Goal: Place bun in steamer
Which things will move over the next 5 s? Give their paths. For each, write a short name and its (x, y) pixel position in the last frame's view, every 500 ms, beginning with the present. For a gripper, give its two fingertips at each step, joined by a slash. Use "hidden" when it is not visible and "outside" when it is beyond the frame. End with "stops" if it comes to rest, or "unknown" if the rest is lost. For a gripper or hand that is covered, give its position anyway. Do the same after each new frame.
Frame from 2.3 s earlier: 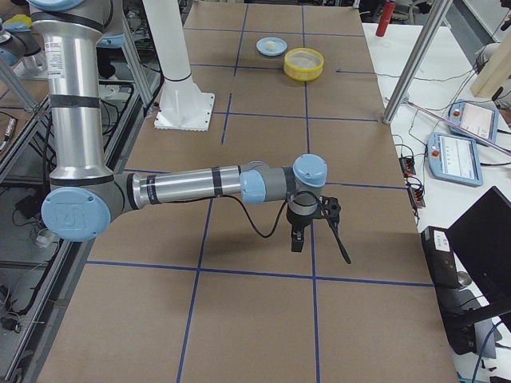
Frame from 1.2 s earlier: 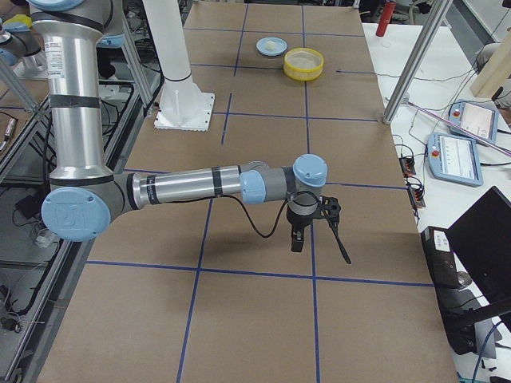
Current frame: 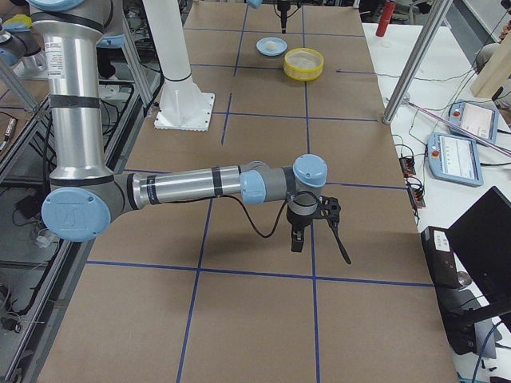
white bun: (270, 45) (270, 45) (270, 45) (270, 45) (270, 45) (270, 45) (269, 43) (272, 40) (286, 35) (298, 36) (304, 47)
robot's left gripper: (281, 31)/(281, 38) (274, 39)/(273, 46) (273, 42)/(272, 49) (272, 44)/(271, 51) (271, 45)/(270, 52) (268, 48)/(268, 50) (268, 48)/(268, 49) (268, 42)/(268, 43) (283, 35)/(283, 36) (300, 39)/(300, 40) (304, 51)/(304, 53)

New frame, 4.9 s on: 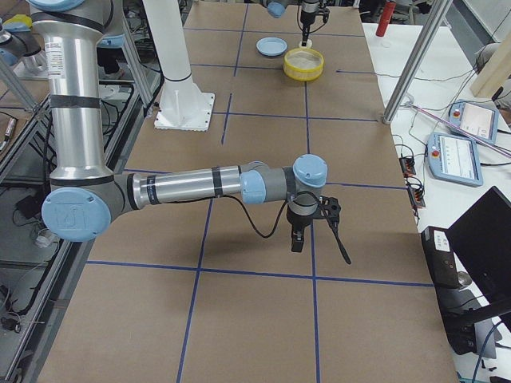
white bun: (305, 44) (303, 55) (302, 60) stops
robot's left gripper: (304, 48)/(304, 50) (301, 60)/(301, 62) (300, 62)/(299, 65) (301, 58)/(299, 66) (307, 45)/(304, 54) (315, 12)/(313, 21) outside outside outside/(289, 2) outside/(286, 4) outside/(286, 4)

